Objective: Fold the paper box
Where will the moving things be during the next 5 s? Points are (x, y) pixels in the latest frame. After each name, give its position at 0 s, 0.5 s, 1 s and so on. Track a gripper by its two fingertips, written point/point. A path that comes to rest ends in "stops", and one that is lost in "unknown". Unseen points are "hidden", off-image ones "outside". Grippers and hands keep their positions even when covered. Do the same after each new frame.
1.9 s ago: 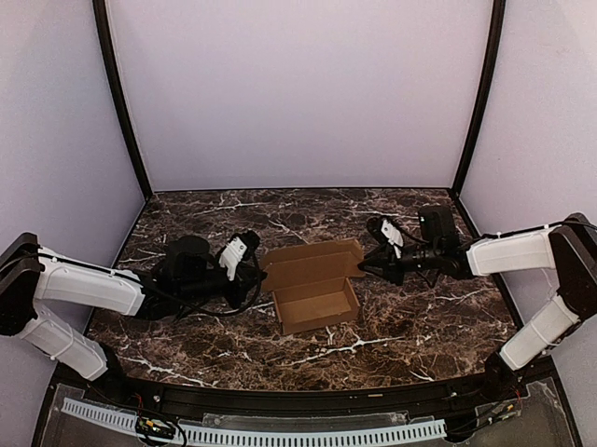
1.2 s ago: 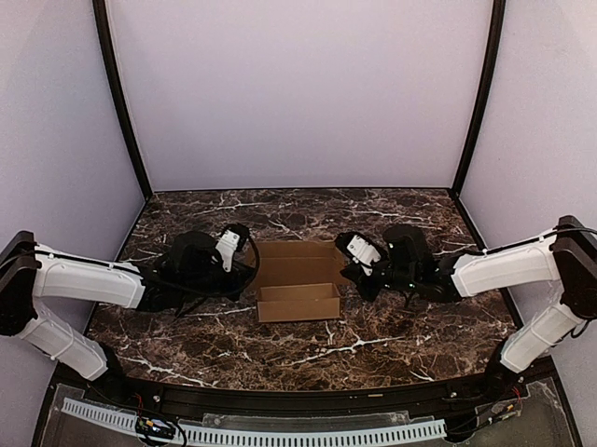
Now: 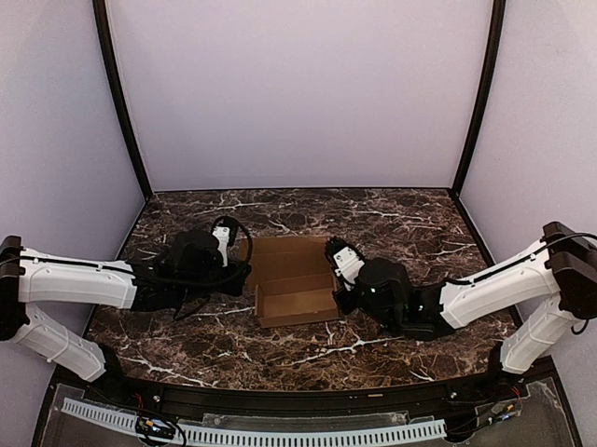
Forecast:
brown cardboard box: (294, 285) (290, 284) (287, 285) (288, 296) (288, 307) (292, 312) (291, 314) (287, 316) (286, 320) (284, 323) (283, 324)
robot's left gripper: (251, 270)/(251, 270) (248, 273)/(249, 273) (250, 273)/(250, 273) (254, 283)/(254, 283) (254, 292)/(254, 293) (255, 296)/(255, 296) (251, 296)/(251, 296) (249, 297)/(249, 297) (247, 299)/(247, 300) (246, 301)/(247, 301) (246, 307)/(246, 307)
robot's right gripper: (332, 269)/(332, 269) (322, 271)/(322, 271) (316, 274)/(317, 274) (322, 293)/(322, 293) (311, 312)/(325, 305) (325, 313)/(342, 305) (337, 322)/(356, 311) (334, 319)/(351, 301) (307, 293)/(323, 263) (298, 311)/(303, 286) (298, 306)/(299, 300)

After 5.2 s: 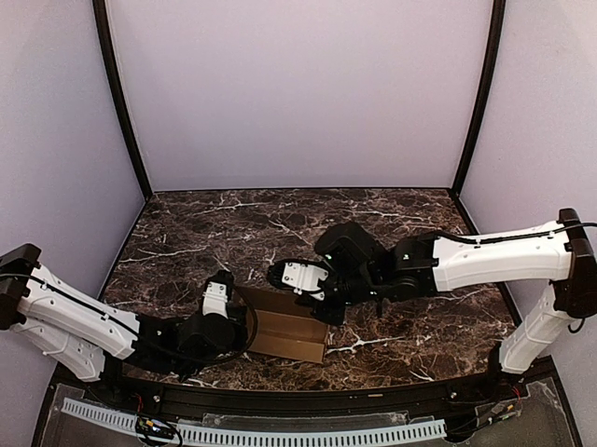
brown cardboard box: (282, 325) (277, 328) (283, 326) (284, 325) (285, 326) (291, 329) (299, 330) (300, 332) (300, 332) (301, 330) (304, 322)
robot's left gripper: (244, 308)/(246, 309) (226, 308)/(236, 310) (208, 308)/(216, 310) (217, 305)/(228, 310) (242, 315)/(252, 321) (252, 316)/(261, 322) (254, 305)/(263, 310) (254, 307)/(264, 312) (264, 293)/(274, 298) (253, 275)/(263, 279) (257, 279)/(267, 283)
robot's right gripper: (297, 303)/(297, 302) (291, 308)/(291, 308) (295, 320)/(295, 320) (293, 336)/(293, 336) (293, 345)/(294, 345) (296, 367)/(297, 363) (304, 378)/(310, 356) (314, 377)/(321, 348) (320, 345)/(331, 322) (322, 300)/(329, 289) (317, 285)/(323, 278)

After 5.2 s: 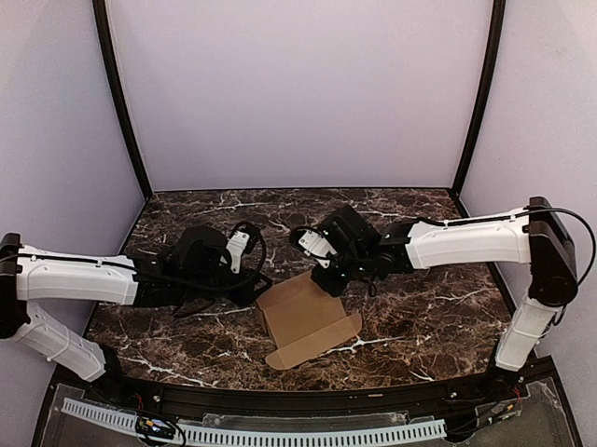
brown cardboard box: (305, 318) (306, 318) (307, 311) (306, 309) (304, 308) (302, 308) (296, 306) (294, 304) (294, 304) (292, 303) (286, 301)
robot's left gripper: (260, 278)/(270, 282) (262, 285)/(272, 289) (268, 280)/(277, 283) (263, 272)/(270, 274) (270, 274)/(276, 275) (269, 294)/(275, 295) (265, 294)/(271, 295) (247, 270)/(257, 273) (261, 282)/(270, 284) (265, 283)/(269, 284) (251, 282)/(254, 283)
robot's right gripper: (314, 279)/(320, 272) (320, 280)/(327, 271) (343, 323)/(353, 317) (334, 316)/(345, 312) (310, 287)/(320, 283) (299, 283)/(310, 279) (299, 288)/(310, 283) (307, 293)/(319, 288) (307, 294)/(319, 288) (305, 296)/(317, 290) (284, 295)/(295, 289)

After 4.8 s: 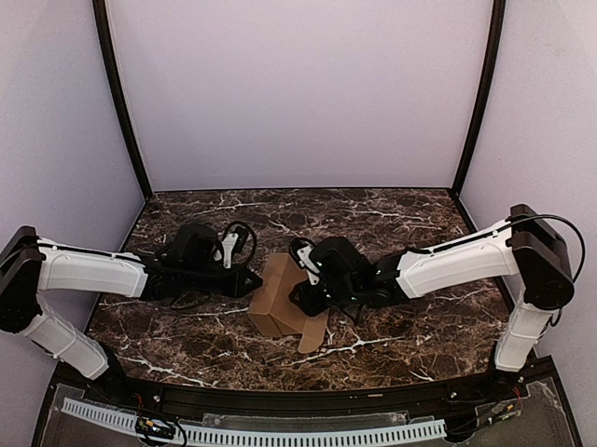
brown cardboard box: (287, 301) (284, 303) (281, 304) (282, 305) (289, 302) (296, 305) (303, 311) (308, 316) (306, 315) (305, 308) (306, 304)
robot's left gripper: (257, 282)/(260, 283) (243, 299)/(245, 300) (240, 301)/(244, 302) (249, 282)/(257, 283) (258, 294)/(266, 296) (272, 288)/(278, 290) (282, 295)/(287, 299) (279, 294)/(285, 299) (249, 277)/(262, 281) (238, 314)/(249, 313) (247, 307)/(261, 298)
robot's right gripper: (291, 298)/(302, 292) (269, 288)/(281, 282) (275, 300)/(284, 294) (276, 299)/(285, 294) (291, 278)/(303, 269) (306, 258)/(318, 246) (308, 275)/(317, 266) (315, 285)/(320, 281) (324, 283)/(327, 282) (328, 280)/(328, 280) (332, 281)/(333, 281)

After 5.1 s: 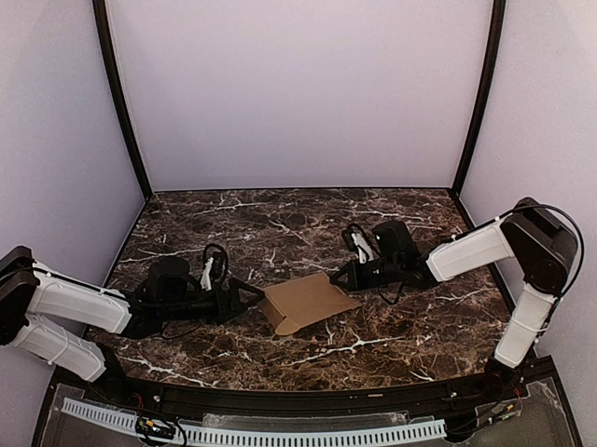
brown cardboard box: (306, 304) (304, 307) (302, 307) (300, 304) (298, 305) (289, 302) (283, 295) (278, 293) stops
robot's left gripper: (247, 307)/(264, 295) (258, 317)/(269, 295) (273, 325)/(279, 299) (274, 318)/(277, 301) (270, 317)/(272, 304) (261, 317)/(261, 303) (255, 310)/(253, 295) (249, 308)/(247, 292) stops
robot's right gripper: (333, 281)/(333, 281) (330, 282)/(331, 282) (327, 283)/(328, 283) (328, 282)/(328, 282) (332, 284)/(341, 282) (332, 290)/(340, 261) (311, 335)/(310, 285) (293, 317)/(295, 274) (286, 312)/(289, 279) (284, 315)/(287, 285) (283, 306)/(285, 288)

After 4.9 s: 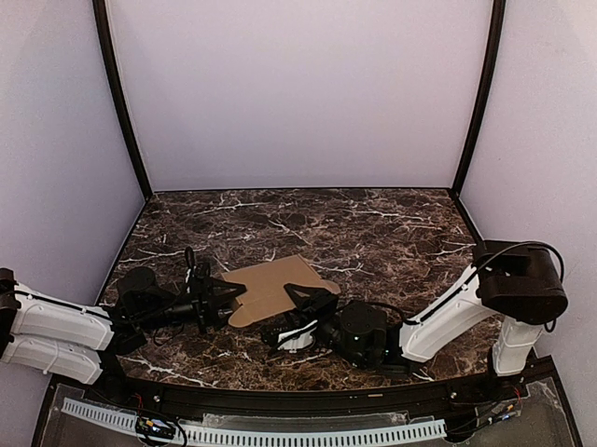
brown cardboard box: (276, 291) (282, 293) (289, 302) (306, 323) stops
robot's left gripper: (246, 306)/(245, 290) (241, 312)/(238, 281) (223, 302)/(237, 283) (216, 291)/(238, 291) (230, 301)/(248, 313) (244, 295)/(255, 304) (256, 307)/(264, 314) (262, 310)/(268, 315) (255, 305)/(263, 310) (257, 308)/(263, 312) (258, 309)/(259, 310)
robot's right gripper: (283, 307)/(286, 287) (287, 308)/(288, 290) (298, 308)/(296, 285) (316, 331)/(313, 313) (312, 329)/(311, 313) stops

